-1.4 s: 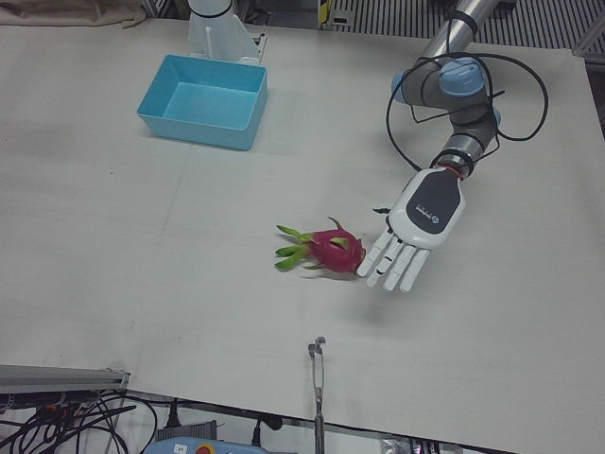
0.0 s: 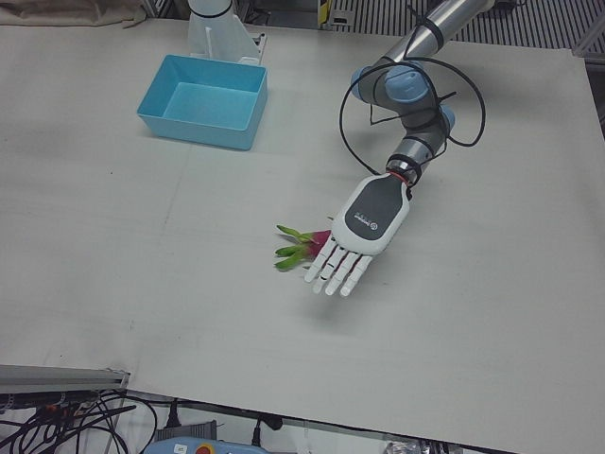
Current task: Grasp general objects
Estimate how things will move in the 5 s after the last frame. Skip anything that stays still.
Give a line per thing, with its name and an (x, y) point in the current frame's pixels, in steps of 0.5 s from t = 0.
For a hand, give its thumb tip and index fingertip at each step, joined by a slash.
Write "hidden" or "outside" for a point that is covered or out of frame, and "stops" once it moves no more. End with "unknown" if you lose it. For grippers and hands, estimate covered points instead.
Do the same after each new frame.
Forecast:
pink dragon fruit with green leaves: (327, 249) (327, 248) (327, 247) (326, 246) (326, 246) (326, 246) (321, 243) (317, 241) (310, 235) (288, 208) (265, 182)
white five-fingered robot hand: (339, 222)/(307, 280) (340, 224)/(307, 282) (341, 224)/(307, 280) (341, 223)/(306, 278) (342, 223)/(309, 278) (342, 223)/(312, 279) (337, 222)/(311, 273) (332, 221)/(309, 267) (325, 217)/(306, 259) (308, 191)/(282, 232) (291, 166)/(258, 204)

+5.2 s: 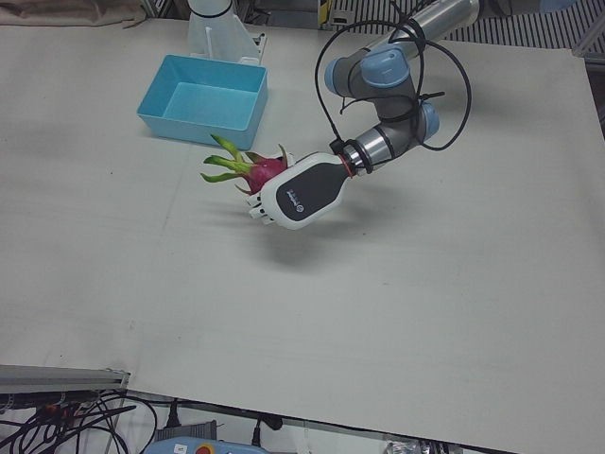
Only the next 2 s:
pink dragon fruit with green leaves: (258, 173) (209, 113) (171, 63) (187, 64) (203, 64)
white five-fingered robot hand: (285, 158)/(251, 196) (237, 103)/(197, 136) (200, 59)/(155, 86) (216, 61)/(168, 86) (233, 63)/(181, 85)

